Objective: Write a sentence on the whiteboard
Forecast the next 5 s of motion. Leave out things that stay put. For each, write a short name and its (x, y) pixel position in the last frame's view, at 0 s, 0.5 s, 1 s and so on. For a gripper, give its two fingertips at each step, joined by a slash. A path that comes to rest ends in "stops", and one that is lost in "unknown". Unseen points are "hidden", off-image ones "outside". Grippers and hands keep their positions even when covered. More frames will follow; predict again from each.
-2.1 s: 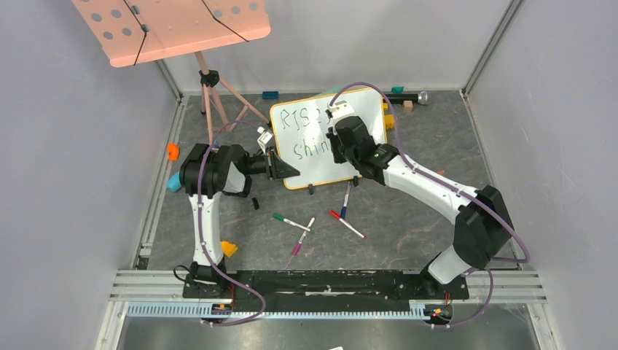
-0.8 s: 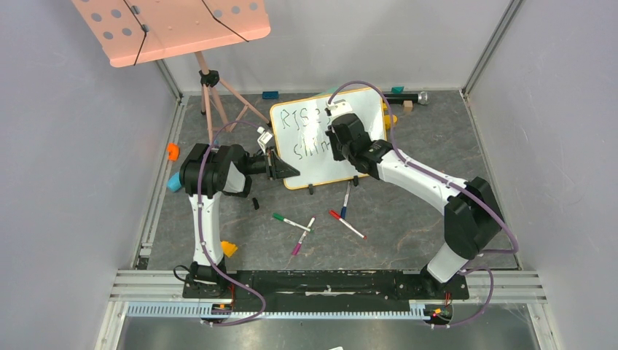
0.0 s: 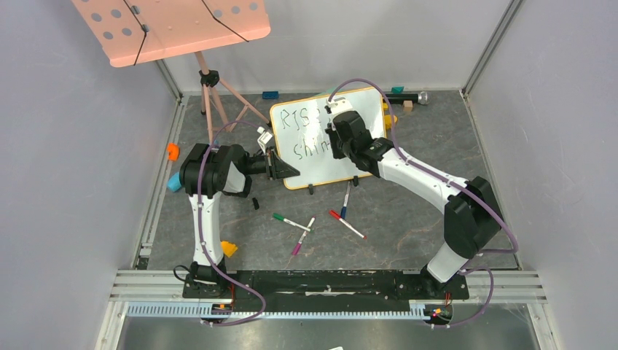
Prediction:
robot's right gripper: (335, 144)/(336, 144) (337, 151)/(339, 150) (341, 148)/(342, 148) (353, 141)/(355, 140) (354, 142)/(356, 142) (353, 141)/(355, 141) (351, 148)/(353, 148) (356, 149)/(358, 149) (354, 142)/(355, 141) (355, 139)/(357, 138) (357, 138)/(359, 137)

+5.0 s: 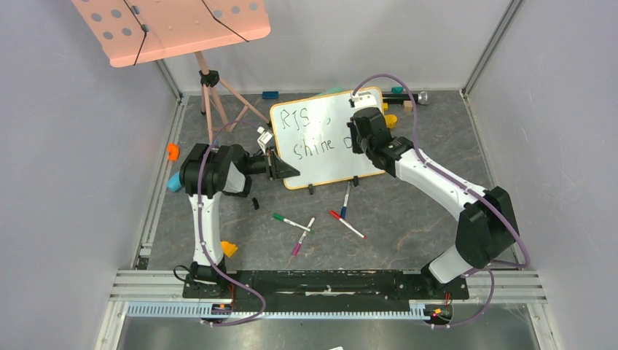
robot's left gripper: (300, 173)/(300, 173) (300, 173)/(300, 173) (300, 173)/(300, 173) (300, 173)/(300, 173) (300, 173)/(300, 173) (300, 173)/(300, 173) (300, 173)/(300, 173) (299, 179)/(298, 184) (293, 176)/(293, 185) stops
robot's right gripper: (357, 138)/(359, 138) (359, 145)/(361, 144) (360, 147)/(362, 147) (358, 140)/(360, 139) (362, 136)/(363, 135) (364, 140)/(366, 140) (366, 146)/(367, 146) (377, 141)/(379, 141) (381, 145)/(383, 144) stops

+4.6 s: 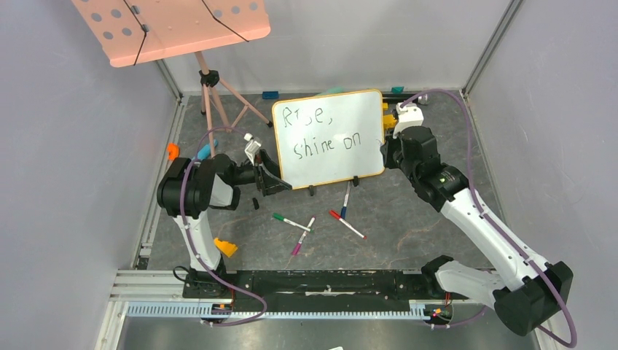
black marker with white barrel: (391, 149) (391, 149) (391, 149) (392, 150) (393, 149) (393, 147) (394, 147) (394, 151) (392, 154) (389, 156) (384, 160)
robot's left gripper: (291, 175)/(292, 186) (291, 175)/(292, 187) (271, 174)/(282, 181) (250, 162)/(268, 167) (235, 178)/(256, 179) (229, 185)/(245, 177) (231, 204)/(244, 193) (240, 214)/(255, 205) (242, 209)/(257, 201) (246, 207)/(255, 202) (251, 205)/(251, 205)

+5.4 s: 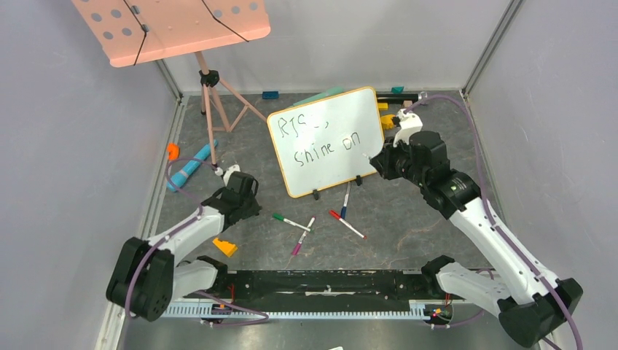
black marker with white barrel: (380, 164) (358, 168) (338, 169) (326, 178) (325, 182) (324, 188) (322, 201) (327, 209) (345, 208) (363, 207) (370, 216)
black marker cap: (257, 211) (273, 195) (293, 187) (299, 190) (299, 190) (300, 194) (301, 208) (309, 214) (329, 210) (349, 206) (357, 210)
robot's left gripper: (255, 208)/(255, 208) (277, 182)/(277, 182) (297, 187)/(297, 187) (299, 192)/(299, 192) (300, 192)/(300, 192) (301, 194)/(301, 194) (304, 211)/(304, 211) (301, 221)/(301, 221) (312, 210)/(312, 210) (287, 184)/(296, 191) (258, 184)/(280, 187)
robot's right gripper: (372, 160)/(374, 160) (353, 163)/(355, 163) (332, 166)/(333, 165) (320, 180)/(321, 179) (320, 185)/(321, 184) (318, 188)/(319, 187) (314, 206)/(315, 205) (306, 218)/(307, 217) (312, 222)/(313, 221) (355, 209)/(357, 209) (360, 212)/(374, 211)

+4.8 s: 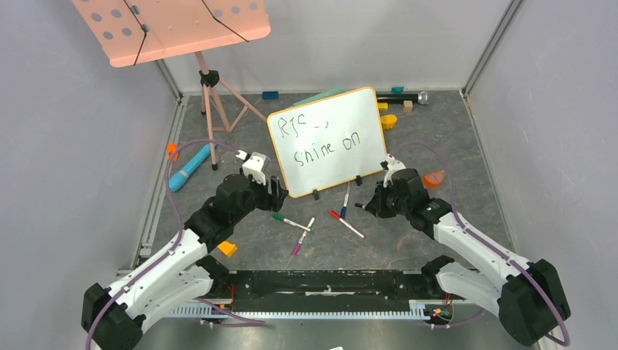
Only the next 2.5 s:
black marker with white barrel: (373, 208) (365, 229) stops
black marker cap: (360, 205) (352, 219) stops
robot's left gripper: (268, 185)/(287, 191) (250, 185)/(276, 187) (240, 186)/(267, 189) (224, 184)/(248, 184) (221, 174)/(246, 173) (215, 165)/(241, 164)
robot's right gripper: (366, 208)/(368, 208) (368, 200)/(390, 200) (409, 183)/(438, 188) (419, 171)/(450, 175) (415, 169)/(445, 172) (415, 169)/(444, 171)

